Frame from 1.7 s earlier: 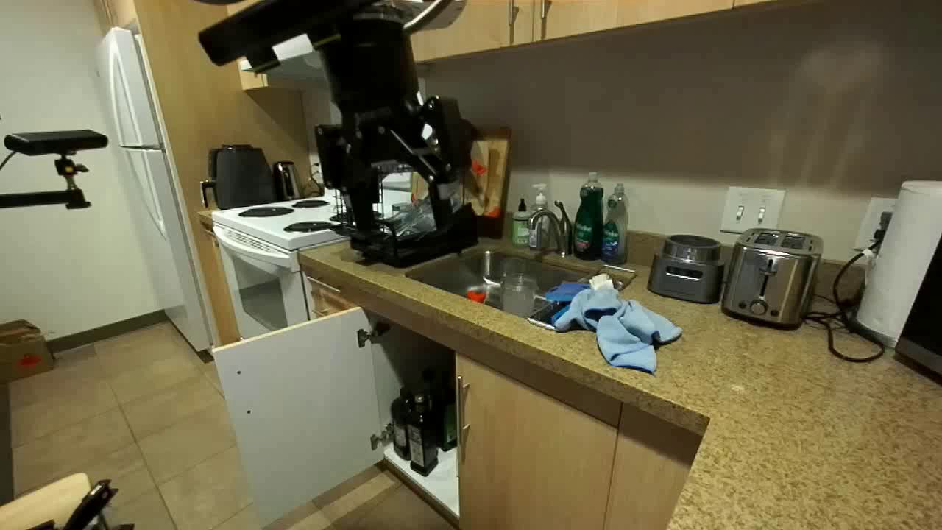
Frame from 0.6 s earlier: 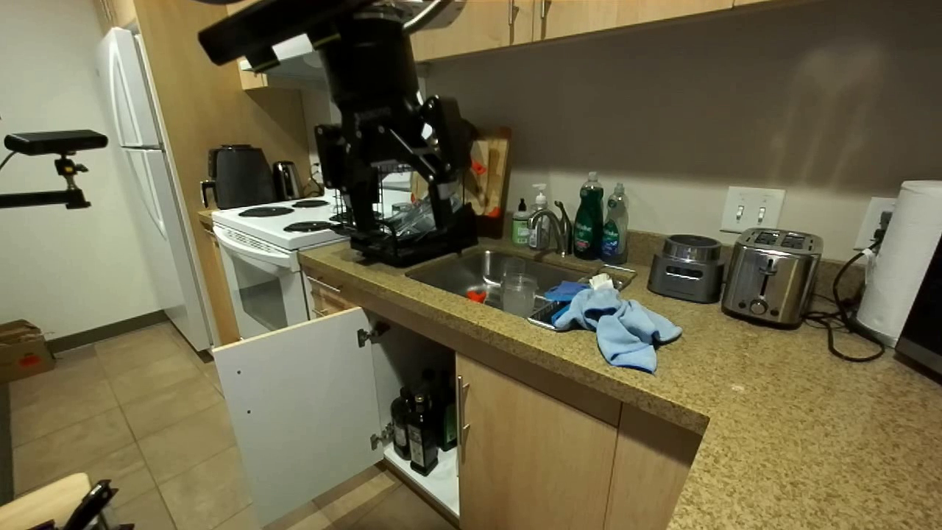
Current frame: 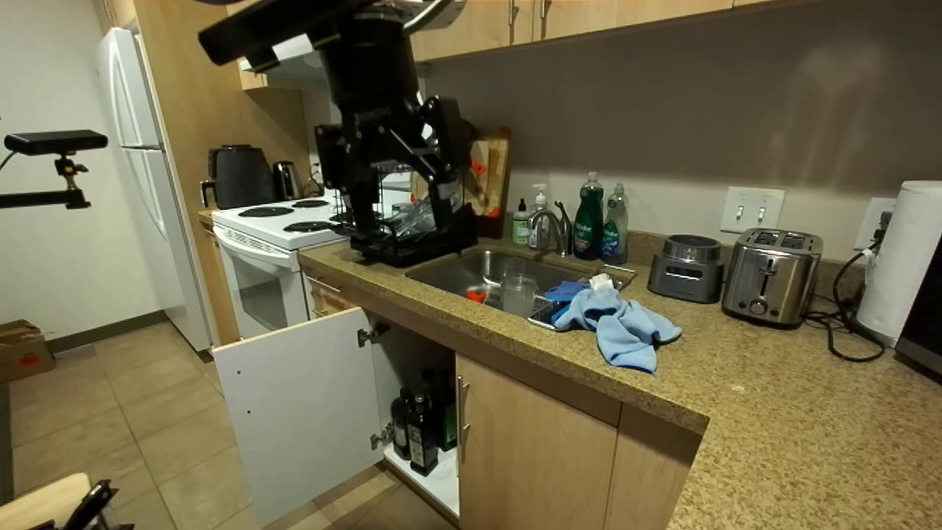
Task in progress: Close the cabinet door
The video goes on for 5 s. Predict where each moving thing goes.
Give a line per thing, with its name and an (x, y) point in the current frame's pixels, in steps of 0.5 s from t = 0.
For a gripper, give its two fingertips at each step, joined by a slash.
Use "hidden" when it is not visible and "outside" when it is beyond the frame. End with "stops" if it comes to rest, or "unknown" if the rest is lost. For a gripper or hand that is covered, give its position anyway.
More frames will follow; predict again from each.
gripper: (442, 228)/(372, 232) (442, 228)/(372, 232) (442, 228)/(372, 232) (442, 234)/(373, 238) (423, 270)/(368, 269) (381, 294)/(337, 287) (351, 311)/(314, 304) (327, 316)/(293, 310) (317, 323)/(286, 317) (300, 324)/(271, 319) (282, 325)/(253, 321)

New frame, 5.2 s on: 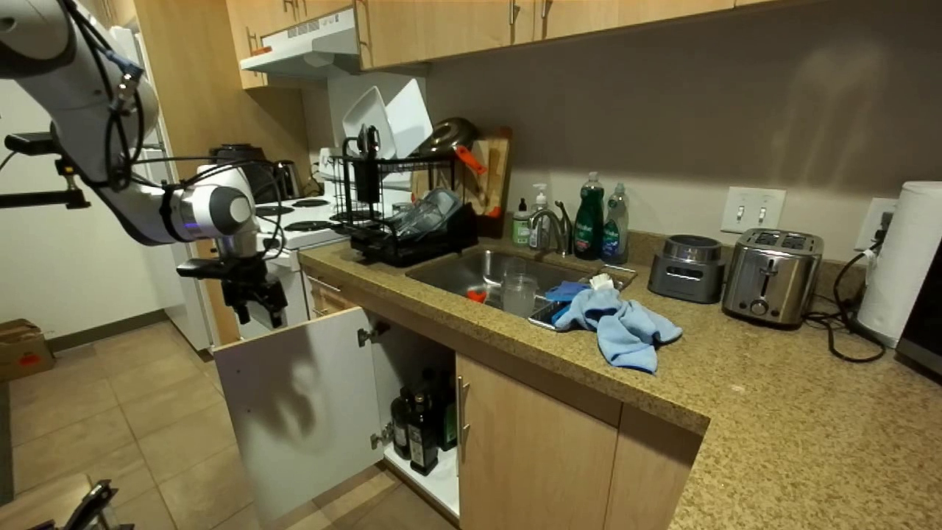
gripper: (276, 326)/(247, 323) (268, 328)/(242, 325) (255, 333)/(233, 328) (255, 333)/(233, 328) (255, 333)/(233, 328) (258, 341)/(236, 336) (247, 335)/(226, 329) (236, 338)/(220, 330) (229, 347)/(220, 339) (233, 360)/(225, 351) (244, 372)/(238, 362)

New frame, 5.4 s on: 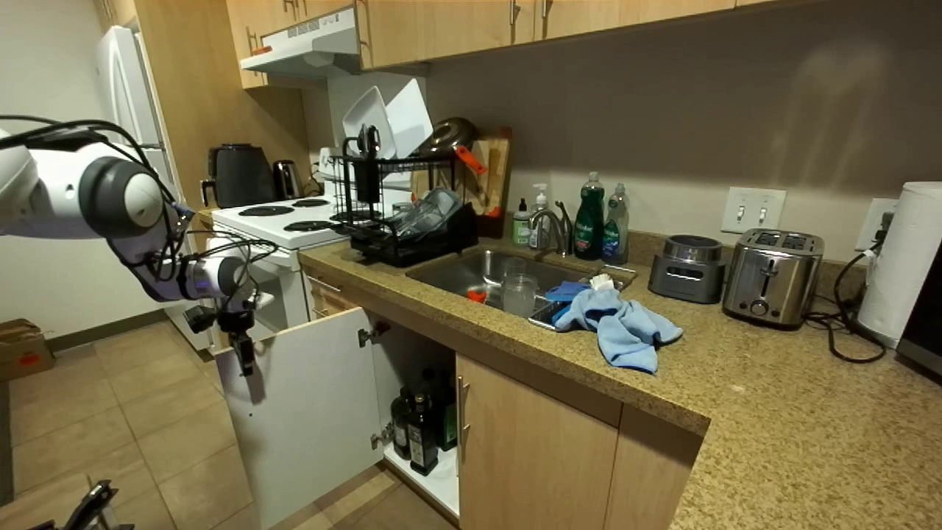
wooden cabinet door with white inside: (305, 412) (306, 415) (307, 418) (308, 421) (316, 428) (330, 432) (344, 435) (360, 435) (378, 429) (397, 423) (411, 415)
gripper: (248, 374)/(241, 363) (258, 374)/(244, 363) (263, 376)/(248, 365) (270, 381)/(255, 372) (286, 388)/(271, 382) (301, 394)/(289, 391) (313, 388)/(303, 391) (329, 371)/(314, 378) (355, 365)/(338, 370) (364, 357)/(340, 356) (354, 352)/(329, 342)

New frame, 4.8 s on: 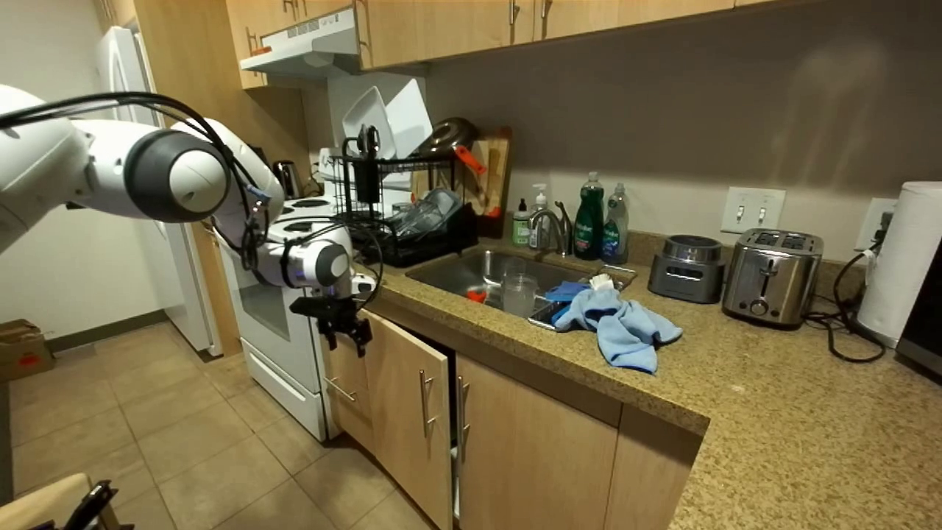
gripper: (361, 356)/(335, 349) (342, 341)/(318, 329) (327, 329)/(302, 317) (311, 327)/(291, 313) (294, 313)/(277, 299) (288, 308)/(272, 295) (287, 309)/(272, 296) (296, 310)/(281, 296) (299, 325)/(289, 308) (319, 333)/(307, 318) (372, 325)/(345, 314)

